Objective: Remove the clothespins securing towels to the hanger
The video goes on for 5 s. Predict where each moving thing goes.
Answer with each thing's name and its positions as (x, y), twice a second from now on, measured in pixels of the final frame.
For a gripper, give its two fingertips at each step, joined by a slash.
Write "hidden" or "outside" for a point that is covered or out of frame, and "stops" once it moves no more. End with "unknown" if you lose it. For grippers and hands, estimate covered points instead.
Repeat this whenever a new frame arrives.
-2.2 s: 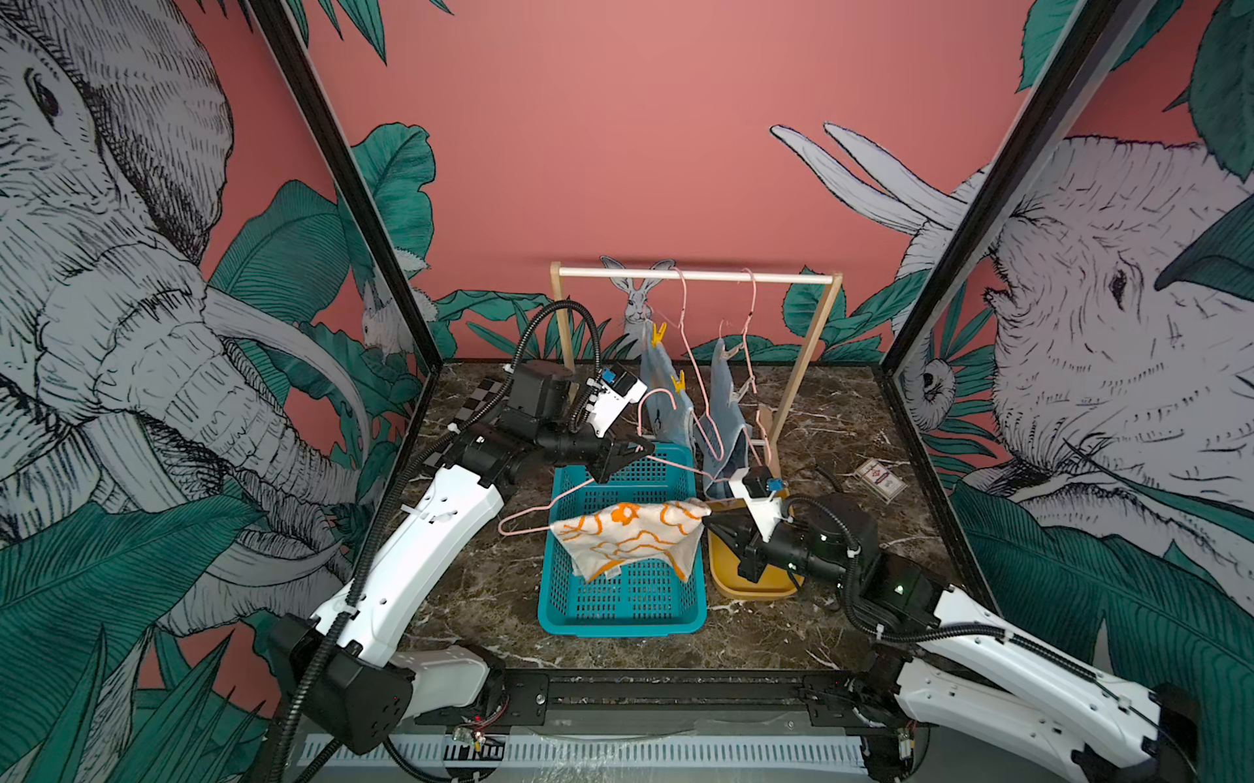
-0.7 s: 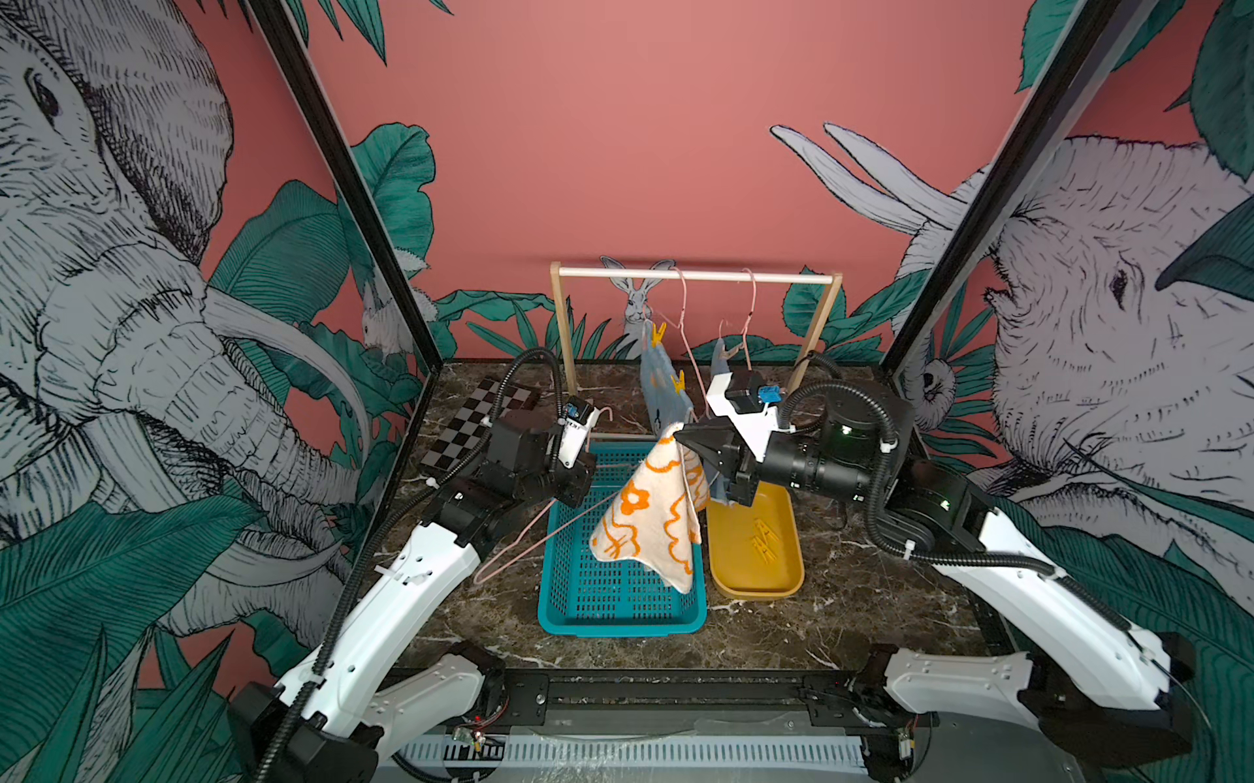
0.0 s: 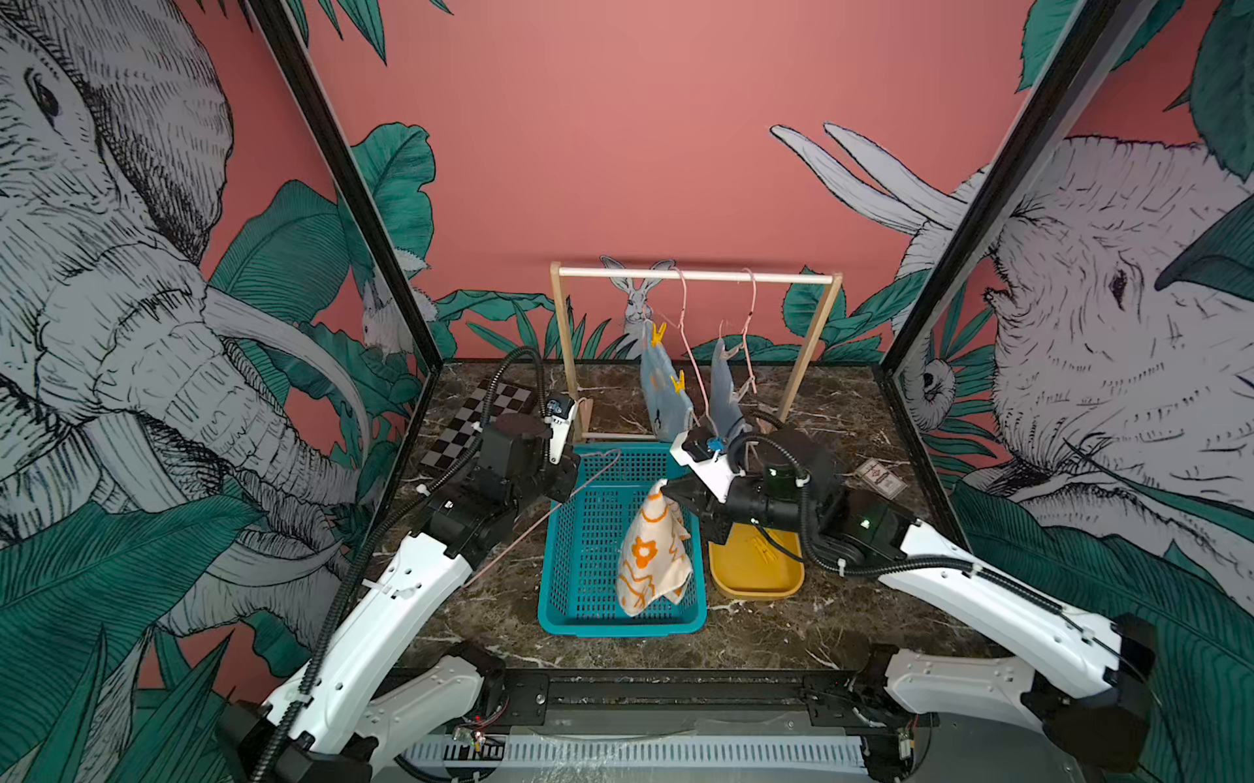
orange-patterned cream towel: (654, 550) (642, 560) (629, 570) (619, 560) (619, 536) (620, 527) stops
pink wire hanger: (545, 503) (549, 488) (553, 474) (558, 460) (556, 456) (558, 447) (564, 425) (574, 390) (584, 376) (594, 361) (601, 357)
robot's left gripper: (567, 448)/(569, 448) (565, 435)/(566, 435) (569, 414)/(571, 414) (574, 396)/(575, 396) (573, 389)/(575, 389) (573, 382)/(575, 382) (579, 364)/(580, 364) (584, 327)/(586, 327) (589, 307)/(591, 308) (591, 321)/(592, 321) (586, 321)/(599, 324)
robot's right gripper: (661, 491)/(661, 491) (641, 524)/(641, 524) (634, 561)/(634, 561) (624, 554)/(624, 554) (626, 525)/(626, 525) (619, 517)/(637, 500) (645, 556)/(660, 534) (669, 567)/(685, 547) (679, 567)/(695, 548) (685, 568)/(701, 549) (691, 563)/(707, 545)

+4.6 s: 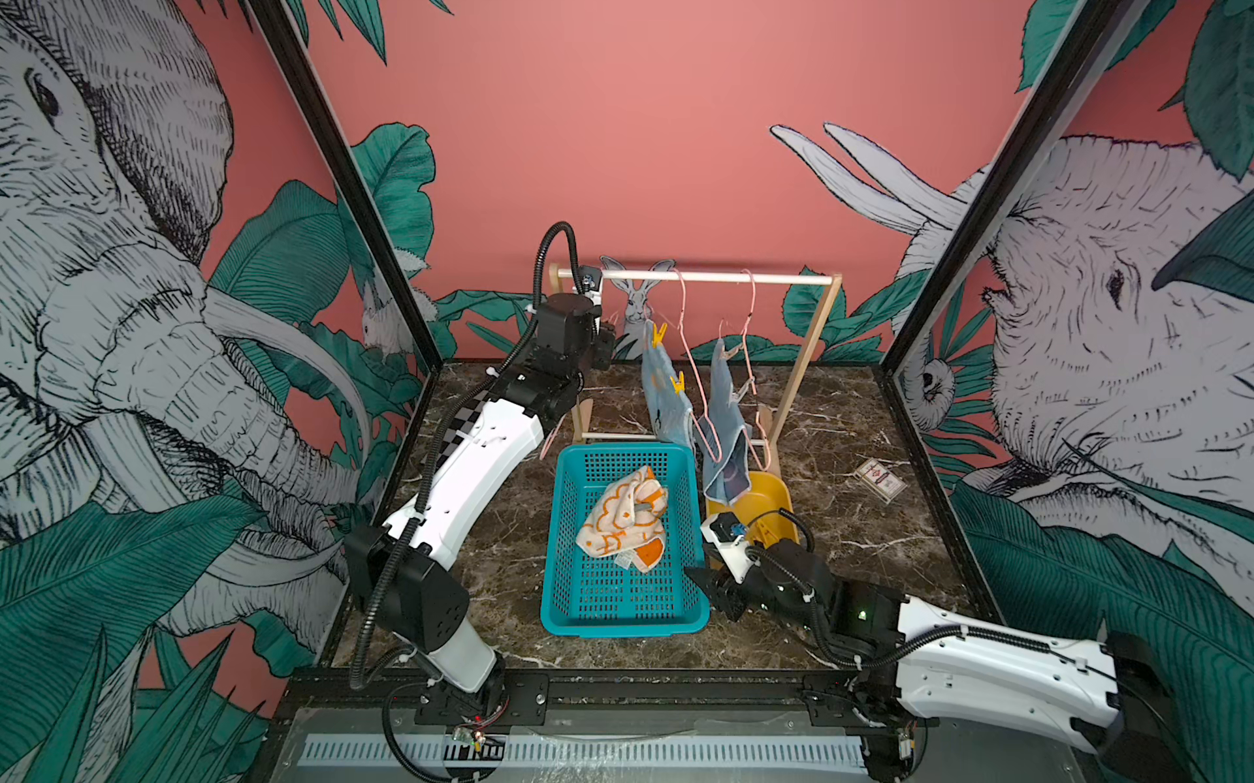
yellow clothespin: (658, 335) (658, 335) (658, 335) (658, 335) hidden hidden hidden hidden (719, 345) stops
robot's left gripper: (591, 321)/(593, 321) (584, 323)/(601, 326) (578, 317)/(602, 322) (647, 335)/(670, 345) (682, 328)/(707, 338) (677, 319)/(700, 326) (680, 321)/(685, 323) (691, 324)/(692, 324) (679, 320)/(689, 323) (690, 318)/(704, 324) (693, 325)/(697, 327)
robot's right gripper: (685, 568)/(701, 549) (694, 562)/(711, 544) (733, 527)/(753, 509) (770, 481)/(796, 466) (783, 480)/(809, 467) (784, 485)/(809, 472) (786, 486)/(811, 474) stops

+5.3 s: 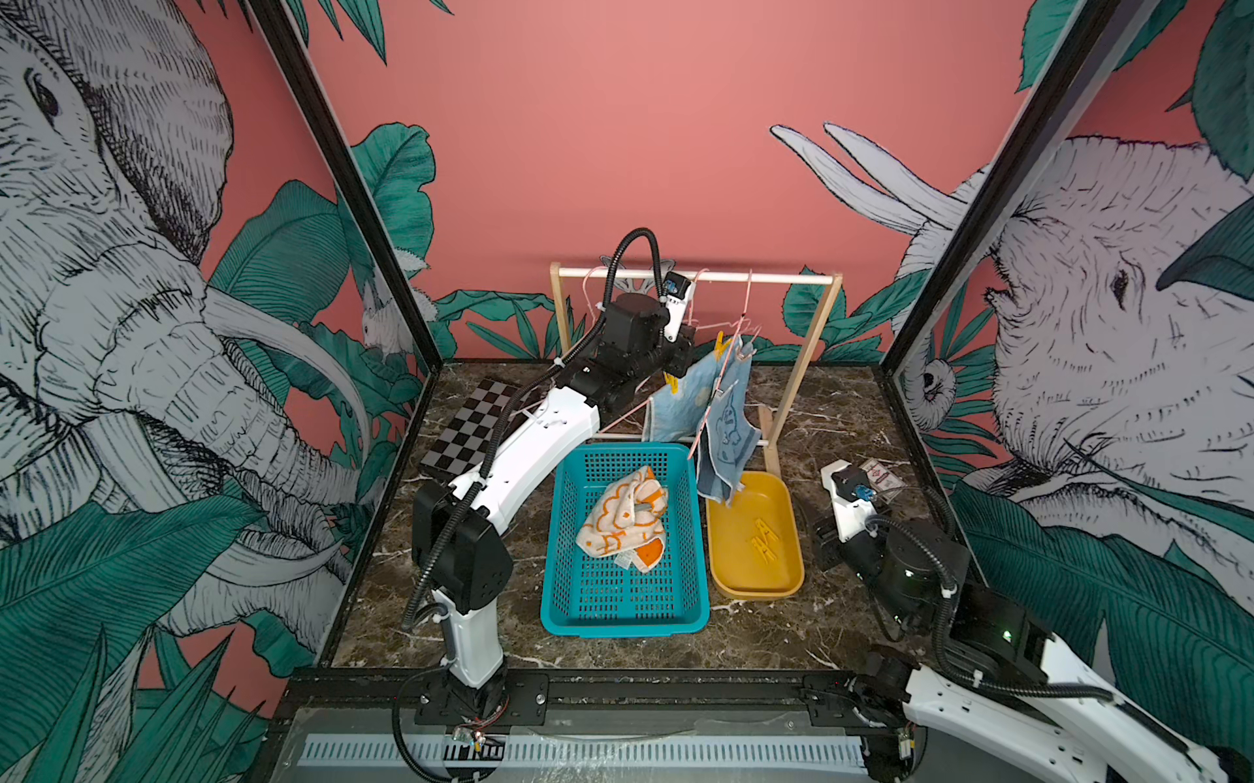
pink wire hanger: (596, 346) (597, 346) (598, 346) (600, 344) (604, 341) (610, 334) (617, 329) (622, 330) (614, 333) (608, 337) (604, 342)
pink wire hanger: (680, 358) (685, 360) (676, 355) (645, 368) (607, 393) (593, 423) (583, 451) (587, 473) (595, 477) (602, 479) (610, 478)
light blue dotted towel: (682, 399) (690, 401) (684, 395) (665, 400) (643, 413) (629, 446) (618, 476) (622, 496) (624, 502) stops
yellow clothespin: (672, 384) (680, 386) (673, 384) (646, 394) (611, 415) (597, 448) (587, 479) (592, 502) (602, 509) (610, 514) (615, 518)
yellow clothespin: (721, 345) (729, 349) (721, 343) (693, 347) (660, 360) (654, 400) (651, 440) (664, 474) (675, 486) (682, 493) hidden
robot's left gripper: (687, 327)/(694, 330) (692, 327)/(694, 328) (688, 327)/(689, 327) (650, 306)/(651, 306) (617, 349)/(618, 349) (600, 387)/(601, 388) (601, 417)/(602, 418) (613, 442)/(613, 443) (626, 449)/(627, 449) (633, 451)/(633, 452) (641, 456)/(641, 456)
robot's right gripper: (792, 492)/(816, 481) (791, 494)/(814, 483) (783, 498)/(806, 486) (771, 503)/(793, 490) (755, 504)/(776, 488) (735, 505)/(753, 486) (714, 517)/(729, 494) (710, 523)/(723, 499) (706, 541)/(717, 516) (679, 544)/(687, 519) (646, 536)/(652, 508)

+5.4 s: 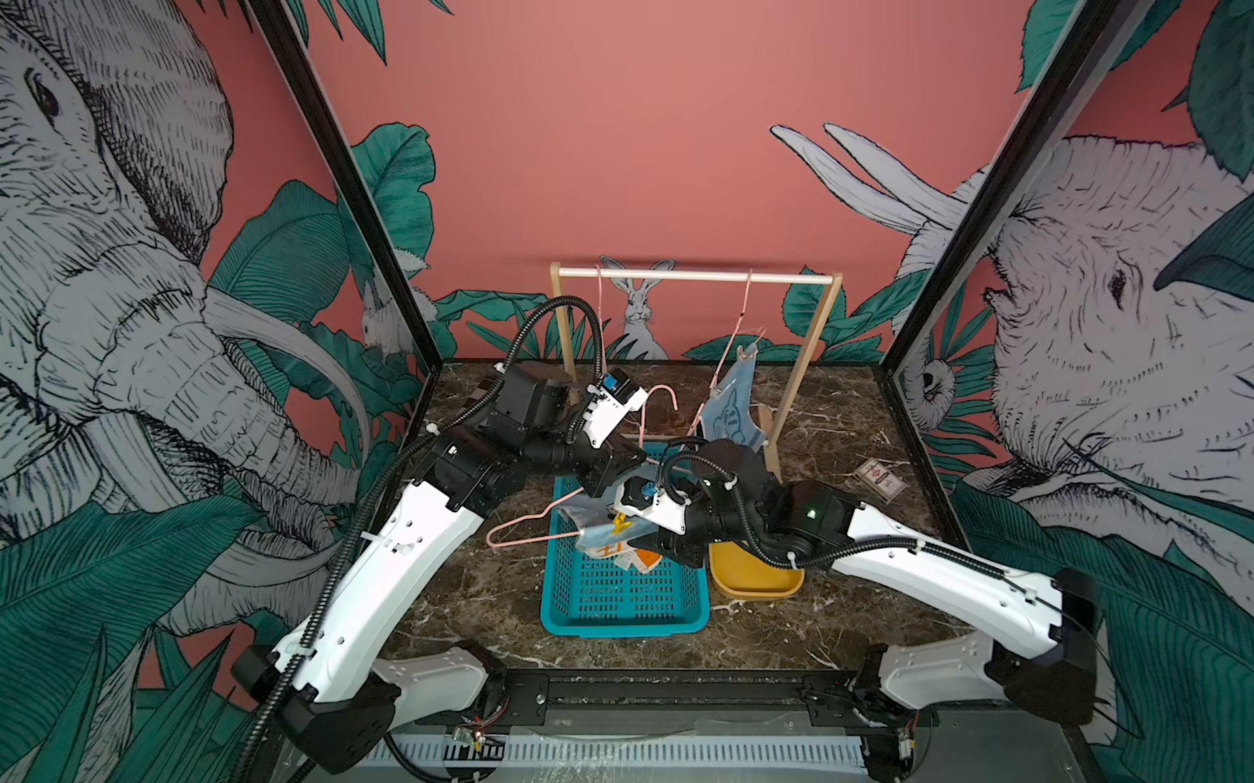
yellow clothespin: (619, 521) (622, 520) (625, 519) (627, 521) (627, 525) (627, 525) (625, 526) (625, 527) (633, 517) (654, 511) (701, 519)
robot's right gripper: (629, 543)/(633, 518) (624, 554)/(626, 530) (642, 546)/(647, 518) (637, 540)/(641, 508) (632, 542)/(635, 511) (631, 535)/(632, 516) (630, 533)/(631, 521) (630, 528)/(630, 525) (640, 516)/(641, 515) (663, 508)/(663, 508) (709, 517)/(709, 517)

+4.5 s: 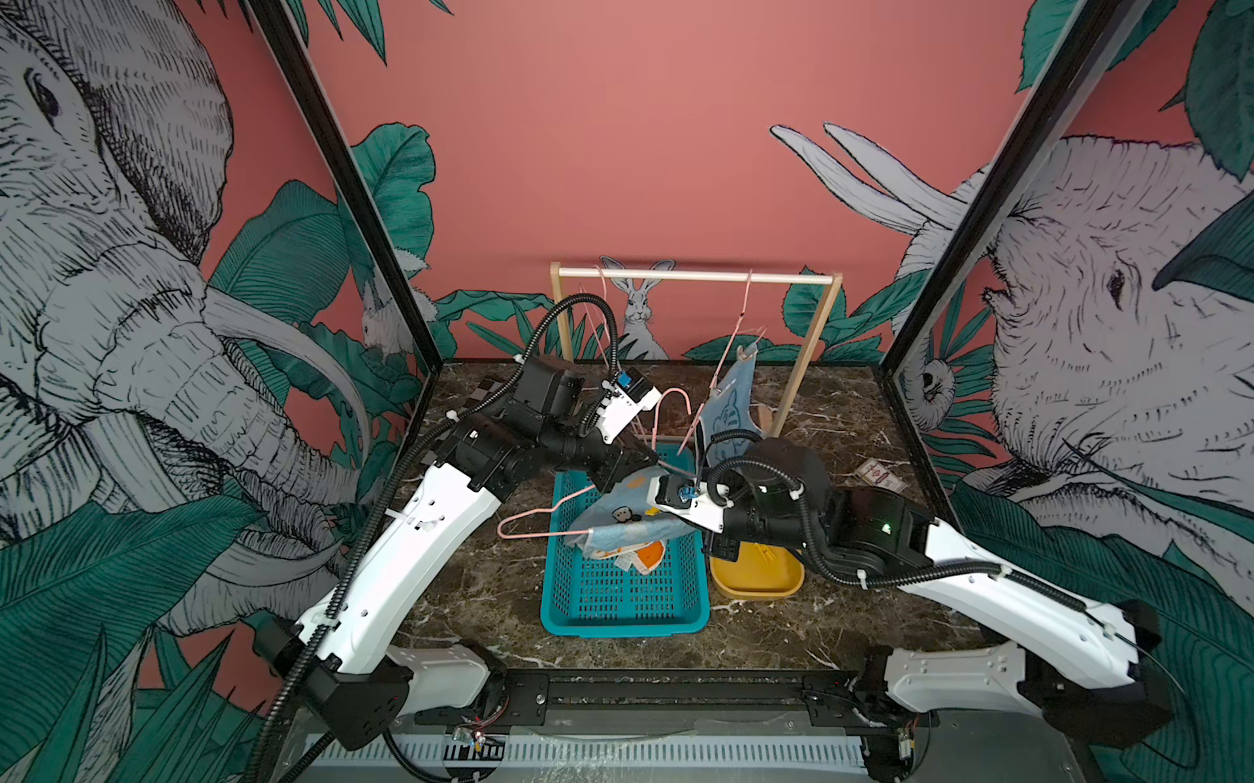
yellow clothespin: (654, 511) (701, 519) (721, 523) (741, 528) (760, 532) stops
robot's right gripper: (663, 508)/(663, 508) (709, 517)/(709, 517) (766, 524)/(767, 523) (770, 522)/(771, 521) (758, 521)/(760, 520) (754, 517)/(763, 515) (754, 518)/(771, 515) (769, 512)/(787, 509) (783, 488)/(801, 482) (753, 508)/(766, 494) (728, 526)/(739, 508)

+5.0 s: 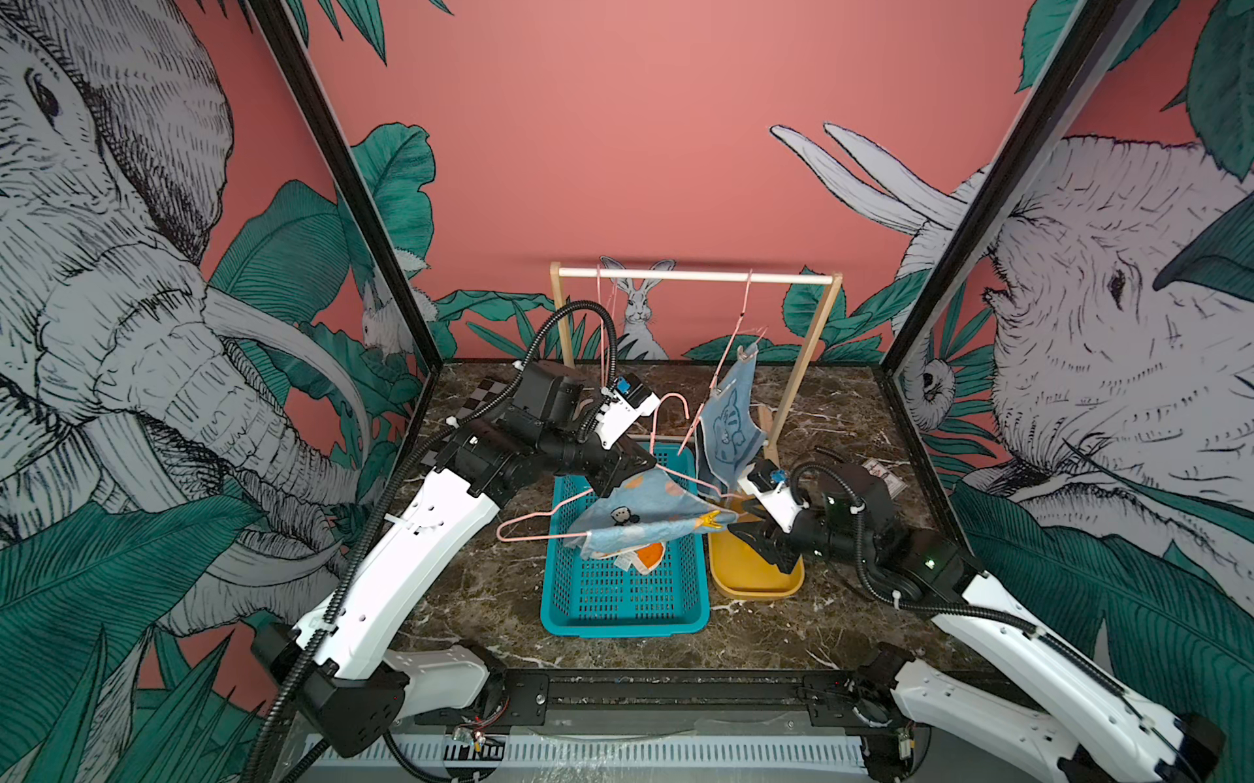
yellow clothespin: (709, 521) (707, 527) (707, 525) (712, 538) (715, 548) (718, 552) (719, 552) hidden hidden hidden hidden
robot's right gripper: (728, 526)/(740, 508) (718, 529)/(727, 509) (706, 537)/(714, 517) (707, 554)/(713, 536) (709, 561)/(718, 538) (707, 546)/(718, 521) (707, 539)/(719, 515) (703, 532)/(709, 518) (707, 528)/(710, 520) (715, 523)/(718, 518) (718, 519)/(720, 516)

